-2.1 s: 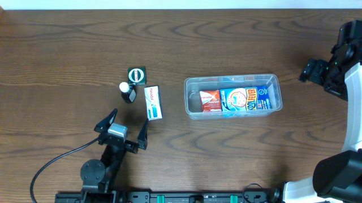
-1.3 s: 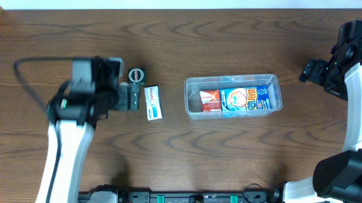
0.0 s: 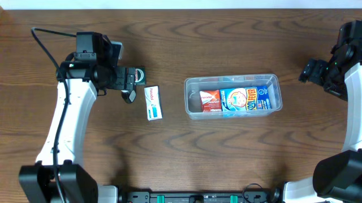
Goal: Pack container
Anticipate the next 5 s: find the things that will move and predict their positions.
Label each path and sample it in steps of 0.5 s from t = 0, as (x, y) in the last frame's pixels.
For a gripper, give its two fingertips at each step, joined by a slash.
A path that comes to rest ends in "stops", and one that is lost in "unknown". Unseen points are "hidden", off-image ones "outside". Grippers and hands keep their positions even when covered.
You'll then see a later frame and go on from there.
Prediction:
small dark bottle with white cap: (128, 92) (128, 92) (128, 92) (128, 92) (128, 92) (128, 92) (128, 92) (125, 89) (120, 83) hidden hidden
robot's left gripper: (107, 74)/(134, 79) (112, 82)/(137, 83) (113, 82)/(137, 84) (115, 82)/(137, 84) (115, 86)/(137, 87) (120, 88)/(133, 89) (123, 87)/(129, 88) (119, 90)/(125, 90) (123, 73)/(131, 73) (165, 74)/(173, 74) (191, 85)/(199, 86)

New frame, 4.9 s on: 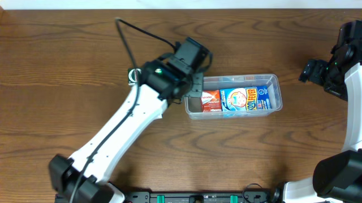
robot's left gripper: (188, 82)/(195, 83) (192, 89)/(199, 89) (190, 88)/(197, 88) (194, 91)/(200, 91) (194, 91)/(201, 91) (194, 93)/(201, 93) (193, 95)/(200, 96) (189, 95)/(203, 96) (189, 95)/(203, 96) (187, 90)/(200, 91) (162, 71)/(177, 70)

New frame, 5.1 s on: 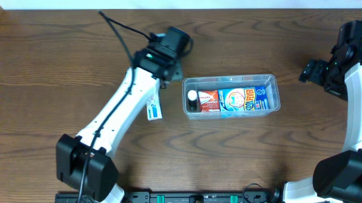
white Panadol box: (153, 103) (153, 103) (153, 103) (153, 103) (153, 103) (153, 103) (153, 103) (153, 103) (153, 103) (151, 102) (151, 91)
robot's left gripper: (155, 68)/(170, 67) (120, 68)/(147, 64) (125, 87)/(151, 84) (135, 96)/(160, 93) (143, 95)/(168, 93) (140, 96)/(165, 94) (140, 95)/(164, 93) (140, 97)/(164, 95) (143, 101)/(161, 100) (147, 101)/(157, 100) (144, 81)/(155, 82)

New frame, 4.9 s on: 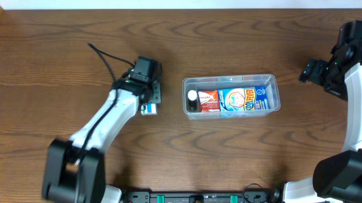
white Panadol box: (149, 98) (160, 63) hidden hidden hidden (240, 94) stops
robot's left gripper: (144, 91)/(155, 91) (163, 57)/(173, 61) (235, 68)/(242, 78) (244, 81)/(248, 90) (246, 80)/(251, 89) (245, 78)/(252, 95) (247, 81)/(253, 96) (243, 87)/(246, 90) (237, 83)/(238, 84) (176, 65)/(180, 67) (125, 51)/(144, 50)

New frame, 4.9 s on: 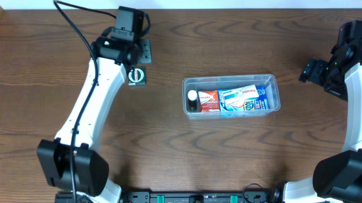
dark green square box with white ring: (137, 76) (137, 76) (137, 76) (137, 76) (137, 76) (137, 76) (137, 76) (137, 76) (138, 76) (138, 76) (132, 66)
robot's left gripper: (129, 50)/(143, 50) (122, 65)/(147, 62) (123, 74)/(147, 71) (126, 74)/(147, 71) (129, 75)/(148, 72) (129, 75)/(148, 73) (129, 76)/(148, 74) (129, 76)/(148, 74) (131, 76)/(146, 74) (131, 76)/(146, 75) (125, 64)/(141, 62)

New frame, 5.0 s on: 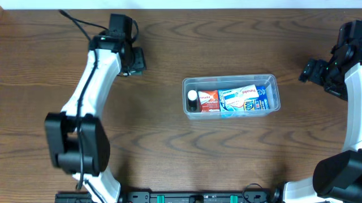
dark green square box with white ring: (132, 66) hidden hidden hidden hidden (216, 100) stops
robot's left gripper: (125, 64)/(141, 62) (153, 50)/(172, 50) (200, 68)/(218, 73) (217, 86)/(234, 91) (210, 88)/(228, 88) (207, 97)/(223, 97) (203, 98)/(225, 97) (204, 96)/(227, 96) (179, 59)/(206, 61) (122, 55)/(156, 53) (77, 95)/(116, 89)

